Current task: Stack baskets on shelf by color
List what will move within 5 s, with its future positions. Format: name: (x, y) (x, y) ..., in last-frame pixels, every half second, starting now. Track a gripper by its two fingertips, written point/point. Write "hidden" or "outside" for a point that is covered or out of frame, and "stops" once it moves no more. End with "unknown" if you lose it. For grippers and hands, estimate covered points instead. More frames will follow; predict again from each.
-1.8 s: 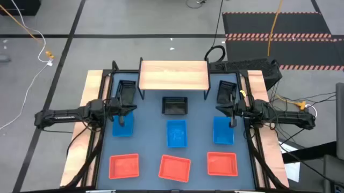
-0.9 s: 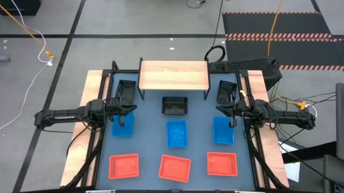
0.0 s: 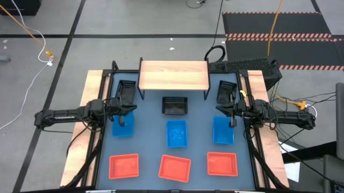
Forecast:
black plastic basket: (226, 93) (226, 93) (226, 93) (226, 93) (226, 93) (226, 93) (226, 93) (227, 92) (228, 88) (227, 73) (213, 64)
robot's left gripper: (137, 106)/(137, 108) (137, 106)/(137, 108) (137, 106)/(137, 108) (136, 105)/(136, 106) (135, 103)/(135, 104) (134, 105)/(134, 107) (136, 108)/(136, 109) (135, 98)/(136, 100) (135, 93)/(135, 95) (143, 91)/(143, 92) (145, 90)/(146, 92)
robot's right gripper: (215, 109)/(215, 109) (215, 109)/(215, 109) (215, 108)/(215, 108) (213, 112)/(213, 112) (215, 103)/(216, 101) (218, 101)/(220, 97) (218, 101)/(220, 97) (219, 102)/(222, 99) (221, 101)/(221, 101) (222, 79)/(222, 79) (199, 73)/(199, 73)

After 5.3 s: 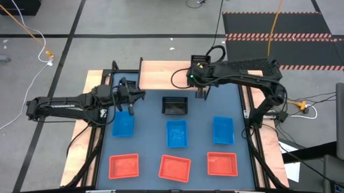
black plastic basket: (200, 68) (200, 72) (198, 74) stops
blue plastic basket: (223, 130) (223, 130) (223, 130) (223, 130) (223, 130) (223, 130) (223, 129) (222, 123) (212, 95) (197, 56) (175, 53)
robot's left gripper: (145, 92)/(146, 93) (145, 90)/(145, 91) (144, 90)/(145, 91) (144, 90)/(145, 91) (144, 88)/(144, 89) (143, 85)/(143, 86) (141, 79)/(142, 81) (141, 80)/(142, 81) (142, 82)/(143, 83) (141, 80)/(142, 81) (138, 76)/(139, 77)
robot's right gripper: (196, 81)/(196, 81) (195, 85)/(195, 85) (194, 87)/(194, 86) (192, 86)/(193, 80) (205, 104)/(206, 99) (221, 142)/(222, 136) (220, 146)/(221, 141) (220, 143)/(220, 142) (222, 100)/(223, 100) (194, 71)/(194, 71) (172, 65)/(172, 65)

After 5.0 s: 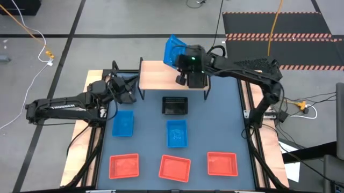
blue plastic basket: (175, 53) (174, 68) (174, 71) (175, 71) stops
robot's left gripper: (138, 76)/(139, 77) (138, 75)/(139, 76) (138, 74)/(139, 76) (138, 74)/(138, 75) (138, 74)/(138, 75) (136, 74)/(137, 75) (132, 73)/(133, 74) (132, 73)/(133, 74) (133, 74)/(134, 75) (133, 74)/(134, 75) (127, 67)/(128, 68)
robot's right gripper: (172, 65)/(172, 65) (172, 79)/(172, 79) (172, 82)/(172, 81) (173, 82)/(173, 79) (172, 87)/(172, 82) (171, 88)/(172, 82) (182, 125)/(179, 119) (185, 134)/(182, 129) (207, 149)/(204, 145) (206, 147)/(207, 144) (208, 158)/(211, 157)

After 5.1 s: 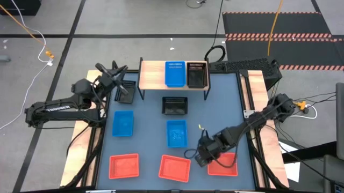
red plastic basket: (222, 164) (227, 165) (227, 165) (225, 166) (224, 167) (224, 167) (224, 167) (223, 160) (205, 137) (184, 110) (167, 87)
robot's left gripper: (126, 65)/(127, 67) (127, 67)/(128, 68) (132, 68)/(133, 70) (132, 68)/(133, 70) (132, 68)/(134, 70) (132, 68)/(133, 69) (131, 67)/(132, 69) (131, 67)/(133, 69) (134, 69)/(135, 70) (125, 69)/(126, 70) (121, 68)/(122, 69)
robot's right gripper: (204, 163)/(207, 162) (201, 168)/(205, 167) (210, 172)/(214, 173) (214, 166)/(217, 166) (212, 163)/(214, 163) (210, 164)/(213, 163) (207, 162)/(213, 161) (205, 163)/(206, 163) (206, 145)/(206, 145) (175, 126)/(175, 126) (160, 73)/(160, 72)

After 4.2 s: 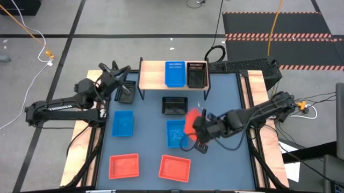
red plastic basket: (193, 124) (177, 101) (161, 77) (152, 66) (152, 69) stops
robot's left gripper: (129, 66)/(130, 67) (122, 69)/(123, 70) (119, 67)/(120, 68) (118, 66)/(120, 67) (117, 65)/(119, 66) (117, 65)/(118, 66) (119, 66)/(120, 67) (123, 71)/(124, 72) (139, 97)/(139, 99) (146, 102)/(147, 103) (146, 101)/(147, 103)
robot's right gripper: (196, 135)/(196, 135) (166, 102)/(166, 102) (155, 71)/(155, 70) (155, 79)/(155, 79) (156, 81)/(156, 79) (153, 84)/(154, 80) (164, 104)/(163, 100) (172, 128)/(171, 124) (174, 125)/(174, 120) (189, 107)/(188, 104) (187, 106)/(184, 104)

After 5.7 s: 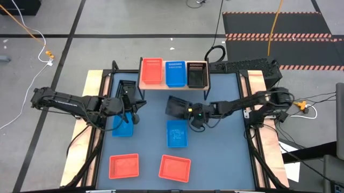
black plastic basket: (178, 108) (183, 97) (188, 68) (194, 67) (197, 70) (197, 73) stops
robot's left gripper: (146, 101)/(147, 102) (146, 101)/(147, 102) (146, 99)/(147, 100) (146, 99)/(147, 101) (146, 99)/(147, 101) (146, 99)/(147, 101) (146, 99)/(147, 101) (146, 103)/(147, 104) (147, 108)/(147, 109) (146, 119)/(146, 121) (145, 120)/(145, 122)
robot's right gripper: (186, 113)/(186, 113) (189, 112)/(189, 112) (187, 80)/(187, 80) (194, 80)/(194, 80) (194, 83)/(195, 82) (195, 83)/(196, 80) (190, 88)/(190, 85) (176, 124)/(176, 120) (172, 149)/(172, 142) (176, 152)/(176, 146) (179, 150)/(179, 148)

